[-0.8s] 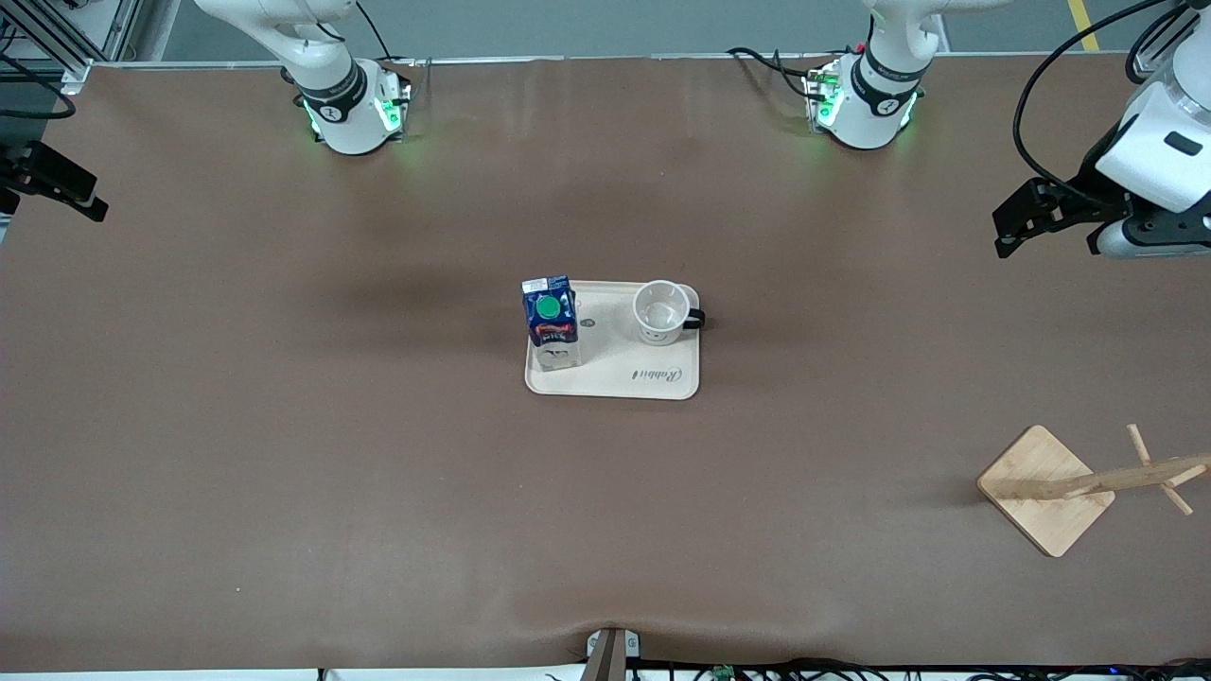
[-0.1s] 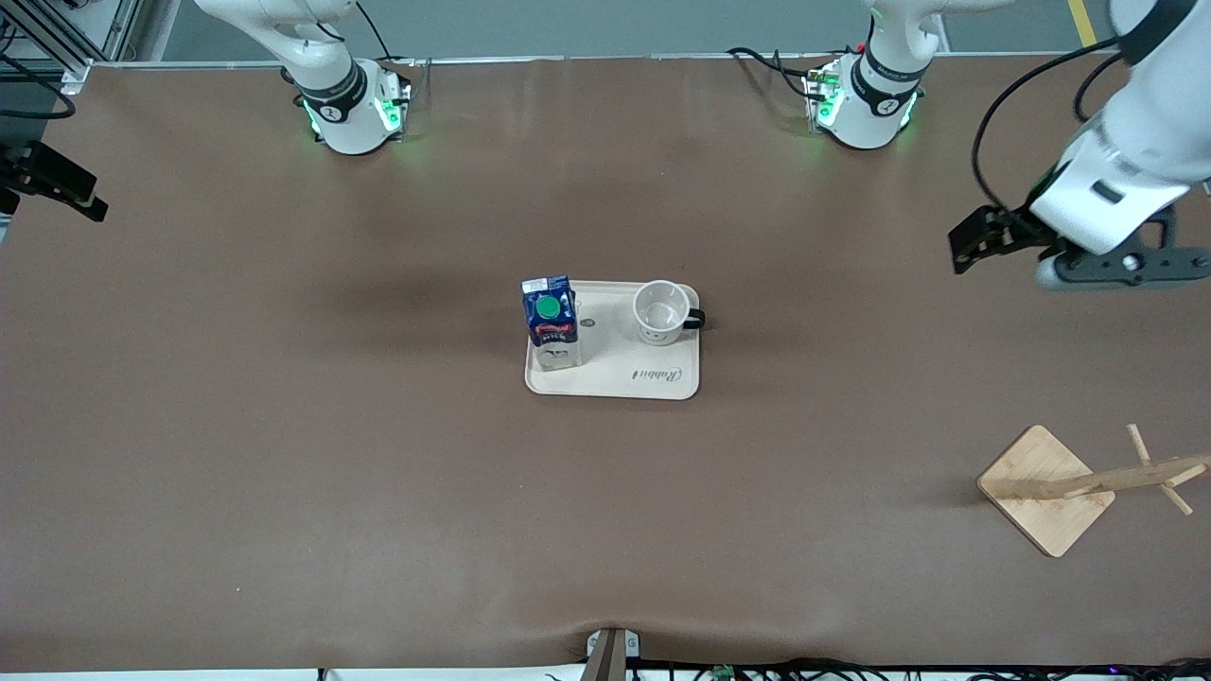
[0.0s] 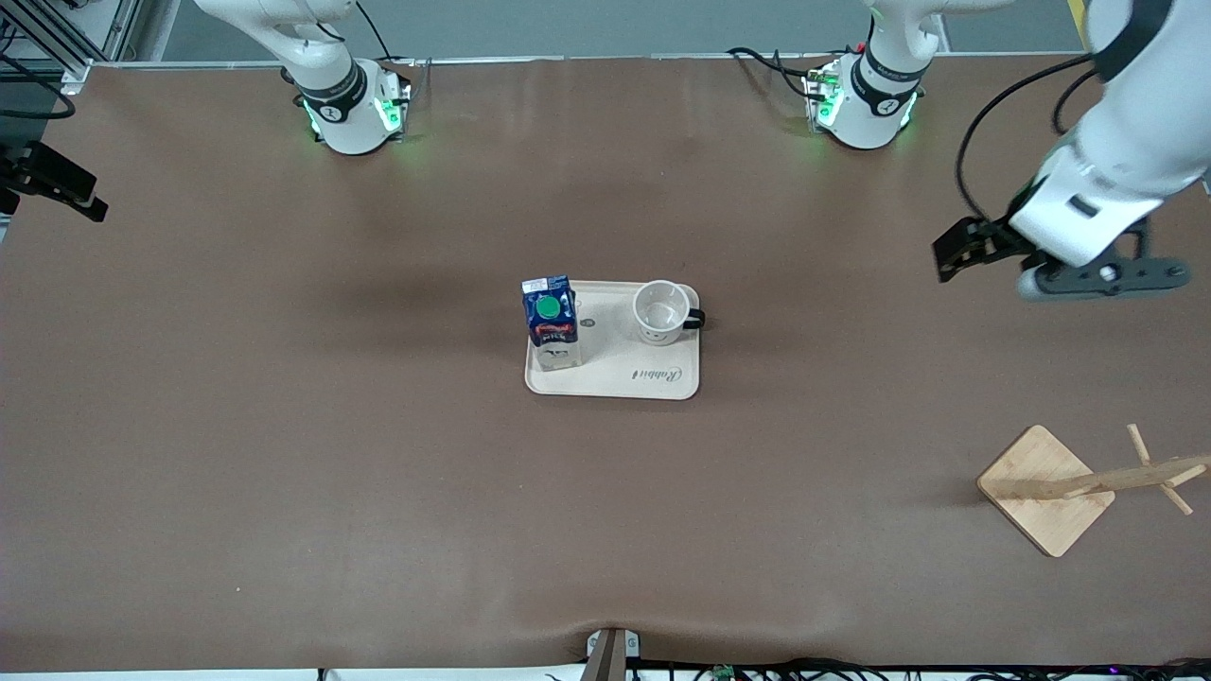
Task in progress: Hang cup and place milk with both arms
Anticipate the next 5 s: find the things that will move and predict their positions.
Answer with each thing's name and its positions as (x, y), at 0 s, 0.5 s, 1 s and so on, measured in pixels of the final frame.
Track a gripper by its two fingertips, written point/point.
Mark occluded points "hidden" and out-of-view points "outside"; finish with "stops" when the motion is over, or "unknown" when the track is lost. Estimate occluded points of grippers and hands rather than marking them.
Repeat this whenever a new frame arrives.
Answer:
white smiley mug: (664, 312) (664, 312) (664, 312) (664, 313) (661, 319) (658, 325) (792, 373) (929, 406) (1014, 407) (1091, 404) (1109, 414)
robot's left gripper: (938, 278)/(1014, 274) (753, 315)/(807, 293) (673, 314)/(709, 284) (658, 311)/(681, 285) (662, 299)/(668, 292) (673, 306)/(676, 303) (804, 350)/(808, 347) (952, 389)/(957, 387) (1091, 395)/(1097, 394) (1152, 394)/(1158, 393) (1152, 403)/(1158, 403)
robot's right gripper: (19, 208)/(101, 215) (12, 209)/(96, 216) (15, 209)/(99, 215) (84, 235)/(166, 235) (90, 255)/(168, 257) (163, 246)/(230, 254) (281, 257)/(346, 267) (424, 257)/(490, 255) (505, 285)/(565, 282) (523, 290)/(580, 287) (522, 303)/(578, 299)

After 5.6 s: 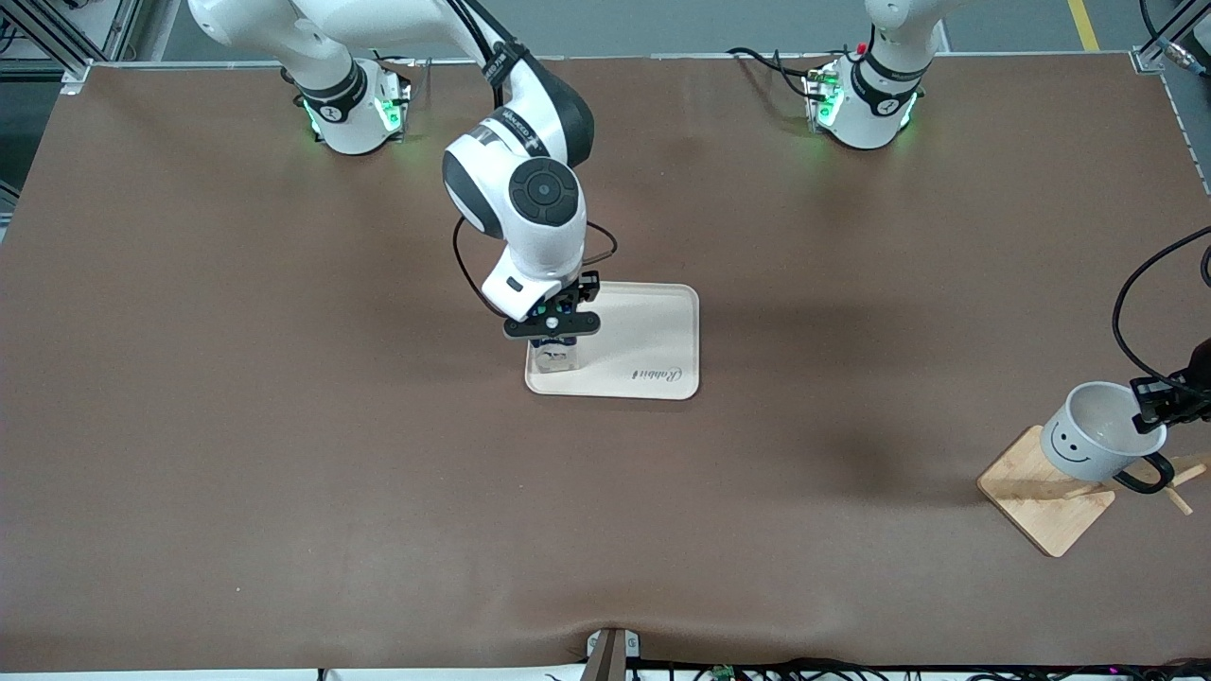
white smiley mug: (1101, 433) (1119, 435) (1130, 467) (1133, 486) stops
blue and white milk carton: (551, 327) (470, 339) (323, 348) (249, 350) (249, 347) (248, 343) stops
robot's left gripper: (1140, 427)/(1147, 427) (1165, 431)/(1171, 431) (1169, 430)/(1178, 430) (1127, 428)/(1186, 430) (1093, 374)/(1171, 372) (1103, 312)/(1193, 310) (1084, 276)/(1176, 275) (1051, 249)/(1138, 250) (1015, 221)/(1098, 219) (1020, 224)/(1103, 222) (1030, 223)/(1114, 220)
robot's right gripper: (529, 308)/(570, 305) (475, 303)/(517, 306) (255, 341)/(297, 346) (169, 345)/(206, 348) (186, 339)/(220, 342) (180, 337)/(226, 341) (178, 335)/(229, 339) (180, 335)/(231, 339) (168, 352)/(220, 356) (110, 412)/(176, 410) (42, 261)/(119, 255)

